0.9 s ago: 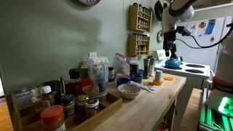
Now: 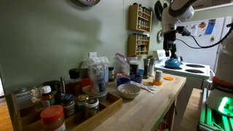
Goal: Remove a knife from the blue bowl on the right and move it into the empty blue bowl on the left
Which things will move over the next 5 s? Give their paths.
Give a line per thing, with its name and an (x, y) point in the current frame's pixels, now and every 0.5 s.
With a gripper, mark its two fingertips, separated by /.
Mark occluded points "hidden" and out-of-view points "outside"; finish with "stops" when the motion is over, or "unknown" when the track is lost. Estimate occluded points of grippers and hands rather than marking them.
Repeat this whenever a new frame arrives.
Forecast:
black knife: (137, 77) (137, 77) (137, 77) (137, 77) (137, 77) (137, 77) (137, 77) (137, 77) (137, 77) (136, 77) (137, 70)
gripper: (173, 58)/(168, 57) (173, 58)/(168, 57) (166, 56)/(161, 56) (152, 58)/(149, 59) (145, 67)/(144, 69) (143, 73)/(141, 75) (141, 76)/(140, 77) (140, 77)/(140, 77) (141, 77)/(140, 78) (140, 78)/(140, 78) (141, 71)/(141, 72)

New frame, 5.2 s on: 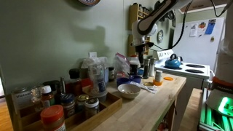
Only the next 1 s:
black knife: (138, 66) (136, 67) (131, 68)
gripper: (142, 67)/(142, 68) (139, 65)/(140, 66) (136, 66)/(136, 66)

